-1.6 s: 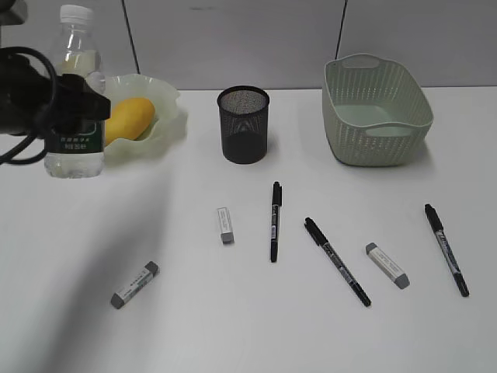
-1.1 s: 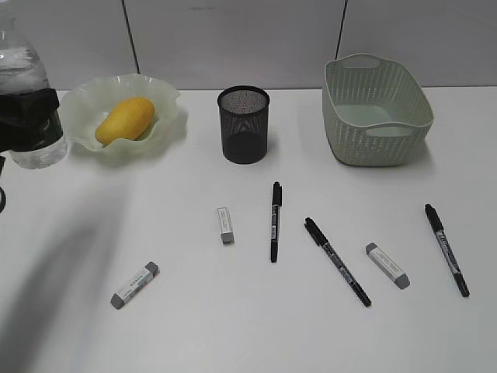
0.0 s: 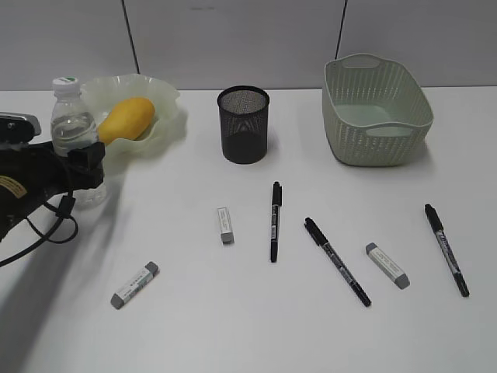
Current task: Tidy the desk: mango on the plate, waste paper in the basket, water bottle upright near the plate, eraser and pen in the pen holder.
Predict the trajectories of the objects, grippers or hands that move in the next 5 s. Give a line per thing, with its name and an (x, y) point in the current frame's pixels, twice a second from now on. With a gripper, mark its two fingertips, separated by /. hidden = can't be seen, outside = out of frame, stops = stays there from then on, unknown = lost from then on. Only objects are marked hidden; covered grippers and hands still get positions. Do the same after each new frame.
robot's left gripper: (71, 145)/(101, 148) (69, 145)/(103, 148) (65, 148)/(103, 152) (60, 154)/(99, 159) (33, 137)/(75, 142) outside/(35, 130) outside outside outside outside outside

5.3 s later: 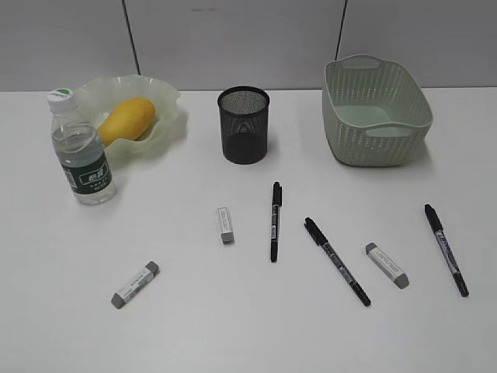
robot's right gripper: outside outside outside outside outside outside outside outside outside (446, 242)/(483, 244) (433, 238)/(468, 240)

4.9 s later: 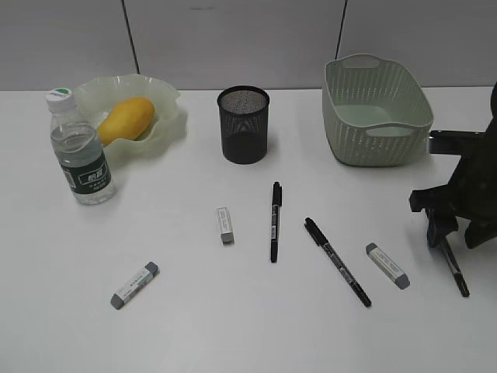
black marker pen: (446, 249) (454, 246) (462, 243) (470, 240) (402, 162) (318, 57) (289, 17) (249, 18) (231, 44) (235, 68) (242, 88)
robot's right gripper: (434, 241)/(469, 242) (435, 248)/(464, 249) (449, 255)/(457, 256) (467, 241)/(476, 241) (382, 188)/(390, 187) (316, 44)/(323, 44) (285, 24)/(292, 23) (234, 5)/(241, 3) (228, 52)/(234, 49) (231, 65)/(237, 63) (233, 73)/(241, 70)

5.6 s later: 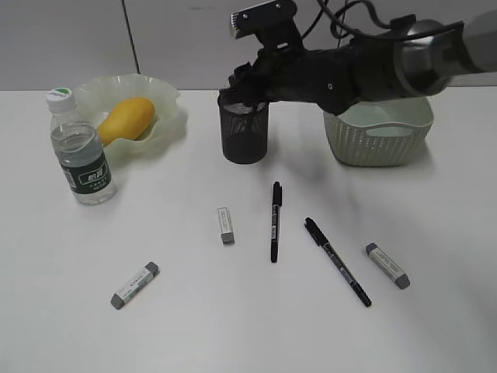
robot's right gripper: (235, 83)/(255, 75) (257, 68)/(276, 63) (296, 67)/(317, 63) (392, 68)/(414, 66) (449, 131)/(475, 128) outside outside stops

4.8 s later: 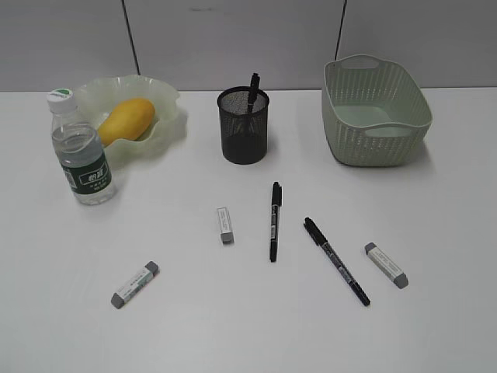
robot's left gripper: outside outside outside outside outside outside (116, 172)/(167, 177) (246, 170)/(276, 174) (263, 195)/(286, 198) (262, 212)/(280, 214) (262, 217)/(278, 219)

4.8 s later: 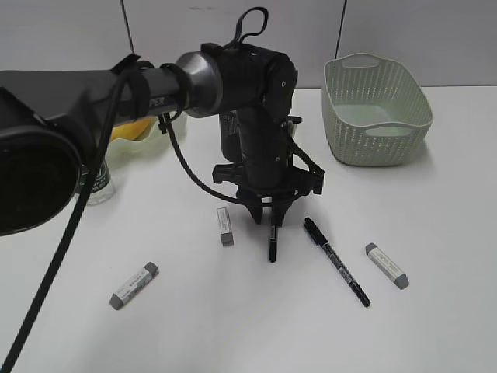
black marker pen: (276, 221) (270, 220) (269, 221) (248, 182) (233, 97) (233, 45) (243, 49) (247, 71) (248, 108) stops
robot's left gripper: (261, 216)/(279, 218) (262, 218)/(277, 221) (268, 219)/(273, 221) (262, 169)/(268, 170) (239, 108)/(245, 109) (229, 14)/(235, 13) (242, 46)/(247, 46) (246, 75)/(251, 76) (243, 87)/(253, 89) (233, 92)/(256, 97) (206, 30)/(235, 33)

